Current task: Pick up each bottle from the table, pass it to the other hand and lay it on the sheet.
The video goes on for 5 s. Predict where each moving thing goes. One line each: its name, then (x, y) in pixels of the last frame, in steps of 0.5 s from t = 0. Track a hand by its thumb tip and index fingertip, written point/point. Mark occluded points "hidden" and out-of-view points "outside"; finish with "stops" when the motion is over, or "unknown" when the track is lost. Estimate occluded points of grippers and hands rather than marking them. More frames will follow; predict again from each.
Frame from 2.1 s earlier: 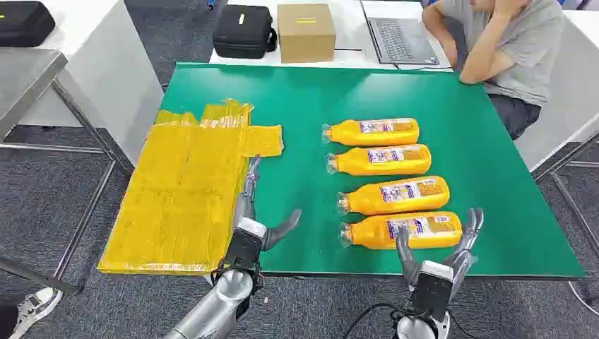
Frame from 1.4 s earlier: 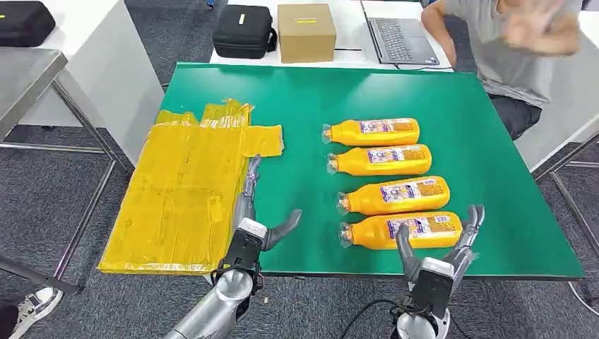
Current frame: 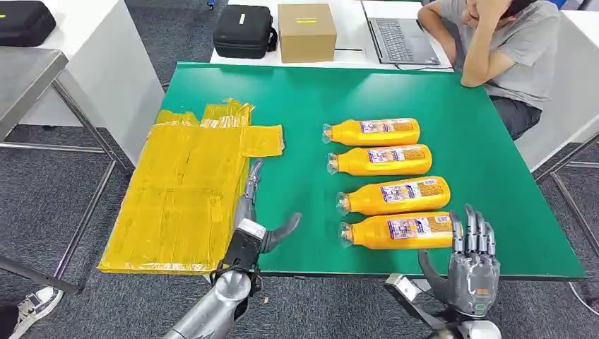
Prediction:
orange detergent bottle: (404, 230) (404, 230) (404, 230) (404, 230) (403, 229) (400, 224) (397, 219) (393, 213) (389, 206) (384, 200) (381, 198)
orange detergent bottle: (397, 195) (397, 195) (397, 195) (397, 195) (397, 194) (396, 191) (394, 188) (391, 183) (390, 180) stops
left robot hand: (298, 214)/(261, 160) (303, 217)/(266, 161) (313, 218)/(277, 158) (319, 216)/(284, 155) (320, 212)/(284, 151) (318, 209)/(283, 148) (317, 207)/(283, 145) (318, 205)/(283, 143) (316, 205)/(281, 144) stops
right robot hand: (422, 252)/(453, 213) (442, 254)/(465, 213) (449, 252)/(470, 209) (438, 251)/(455, 208) (428, 248)/(444, 207) (418, 244)/(435, 201) (410, 239)/(427, 196) (408, 230)/(422, 196) (406, 227)/(419, 195) (404, 224)/(415, 194) (402, 221)/(414, 194)
human hand on the right: (501, 1)/(481, 0) (500, 1)/(481, 0) (503, 1)/(484, 0) (505, 1)/(487, 0) (503, 1)/(486, 0) (497, 1)/(480, 0) (494, 1)/(476, 0) (504, 1)/(485, 0) (505, 1)/(487, 0) (506, 1)/(488, 0) (511, 1)/(495, 0)

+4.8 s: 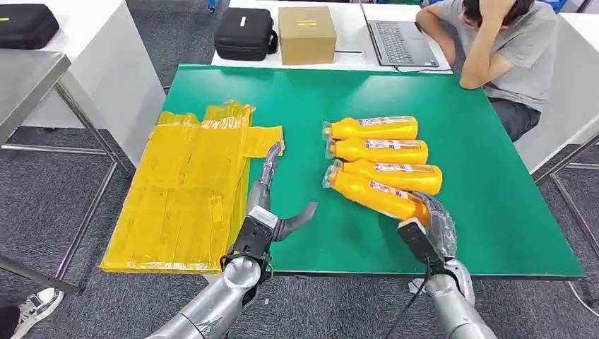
orange detergent bottle: (382, 196) (379, 202) (378, 204) (378, 204) (378, 204) (377, 203) (361, 210) (354, 212) (352, 212) (350, 212) (332, 216)
right robot hand: (402, 222)/(413, 193) (401, 220)/(415, 194) (401, 225)/(410, 191) (400, 228)/(405, 183) (399, 227)/(403, 180) (397, 223)/(402, 180) (386, 225)/(384, 180) (379, 228)/(377, 184) (377, 229)/(375, 185) (376, 229)/(373, 186) (363, 237)/(357, 195)
human hand on the left: (455, 59)/(452, 66) (456, 58)/(454, 66) (457, 58)/(454, 66) (457, 58)/(454, 66) (459, 59)/(455, 68) (413, 95)/(388, 98) (393, 129)/(360, 122) (448, 98)/(430, 99) (474, 74)/(464, 80) (466, 65)/(460, 72) (446, 31)/(438, 35)
human hand on the right: (506, 1)/(490, 0) (519, 1)/(504, 0) (522, 1)/(508, 0) (522, 1)/(508, 0) (459, 73)/(451, 78) (440, 100)/(433, 105) (441, 103)/(434, 108) (439, 107)/(432, 114) (437, 108)/(429, 116) (435, 107)/(427, 116) (435, 50)/(426, 58)

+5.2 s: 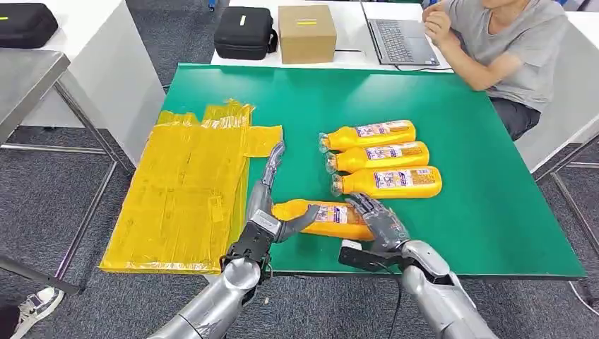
orange detergent bottle: (322, 218) (321, 222) (323, 220) (330, 213) (335, 209) (343, 204) (364, 191) (380, 172) (373, 168) (348, 170) (327, 174)
left robot hand: (316, 207)/(283, 143) (320, 208)/(285, 144) (322, 206)/(286, 143) (325, 205)/(288, 142) (326, 205)/(289, 141) (321, 201)/(283, 139) (305, 195)/(263, 141) (274, 192)/(226, 159) (298, 213)/(259, 181) (301, 205)/(263, 173) (306, 199)/(269, 169)
right robot hand: (357, 243)/(347, 199) (351, 247)/(341, 205) (349, 244)/(341, 207) (357, 237)/(354, 203) (361, 234)/(360, 202) (360, 242)/(369, 205) (374, 235)/(392, 199) (385, 217)/(412, 184) (379, 214)/(405, 178) (359, 215)/(383, 177) (342, 216)/(364, 178)
human hand on the left: (437, 9)/(427, 12) (437, 8)/(430, 9) (445, 8)/(435, 9) (446, 8)/(436, 8) (446, 8)/(436, 8) (448, 4)/(437, 4) (449, 4)/(440, 4) (450, 6)/(442, 7) (450, 7)/(443, 8) (456, 37)/(451, 42) (461, 61)/(458, 69)
human hand on the right: (434, 12)/(425, 19) (439, 9)/(430, 15) (447, 7)/(435, 11) (448, 7)/(435, 11) (447, 7)/(435, 11) (450, 3)/(437, 7) (453, 2)/(440, 5) (459, 3)/(444, 5) (459, 2)/(445, 4) (464, 1)/(449, 3) (469, 1)/(452, 2)

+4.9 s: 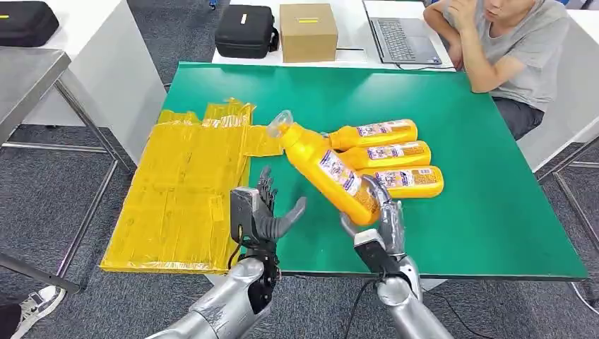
orange detergent bottle: (328, 172) (321, 179) (326, 179) (334, 176) (325, 171) (313, 167) (301, 162) (295, 162) (289, 163) (283, 177) (285, 189)
left robot hand: (304, 199)/(267, 168) (312, 201)/(280, 172) (331, 208)/(298, 180) (340, 208)/(310, 181) (337, 203)/(305, 179) (333, 198)/(297, 177) (328, 192)/(289, 175) (325, 192)/(284, 173) (321, 191)/(279, 171) (301, 176)/(260, 160) (288, 169)/(248, 158)
right robot hand: (343, 215)/(366, 177) (338, 221)/(357, 182) (340, 223)/(360, 184) (343, 221)/(365, 183) (335, 220)/(357, 179) (324, 219)/(345, 175) (314, 217)/(333, 170) (310, 219)/(329, 171) (307, 220)/(325, 172) (298, 225)/(318, 183) (300, 232)/(319, 193)

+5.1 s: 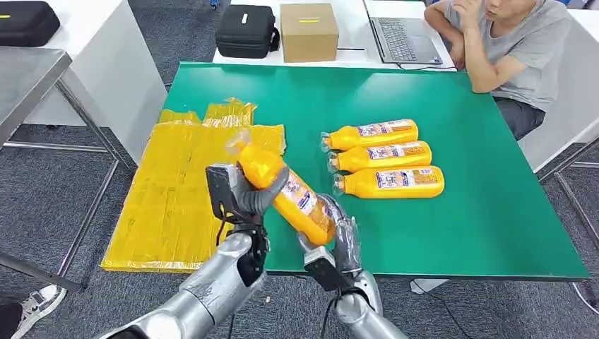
orange detergent bottle: (285, 191) (294, 195) (300, 196) (310, 199) (306, 196) (297, 193) (258, 173) (218, 154) (186, 160) (196, 178) (207, 196)
left robot hand: (285, 169)/(246, 157) (298, 183)/(271, 169) (306, 188)/(292, 167) (323, 196)/(307, 169) (319, 194)/(304, 168) (305, 186)/(290, 164) (266, 179)/(251, 146) (228, 171)/(213, 127) (202, 179)/(203, 135) (217, 194)/(216, 158) (228, 211)/(231, 181)
right robot hand: (300, 234)/(319, 195) (309, 239)/(329, 199) (315, 240)/(337, 199) (311, 243)/(342, 191) (309, 239)/(342, 188) (308, 238)/(346, 189) (310, 239)/(349, 191) (311, 240)/(351, 193) (308, 241)/(346, 193) stops

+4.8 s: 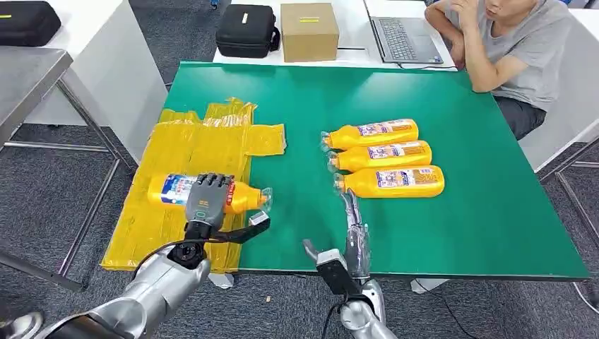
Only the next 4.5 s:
orange detergent bottle: (206, 193) (208, 201) (210, 194) (210, 199) (210, 201) (209, 202) (209, 208) stops
left robot hand: (227, 208)/(230, 178) (228, 215)/(231, 185) (229, 208)/(232, 171) (232, 211)/(235, 176) (234, 212)/(239, 173) (237, 213)/(242, 174) (250, 221)/(262, 181) (276, 236)/(301, 192) (293, 226)/(300, 174) (293, 218)/(278, 159)
right robot hand: (306, 242)/(345, 194) (308, 246)/(345, 198) (310, 246)/(347, 199) (311, 243)/(348, 195) (310, 241)/(349, 193) (310, 241)/(349, 193) (312, 242)/(350, 194) (316, 244)/(354, 198) (320, 244)/(361, 199) (320, 234)/(367, 190)

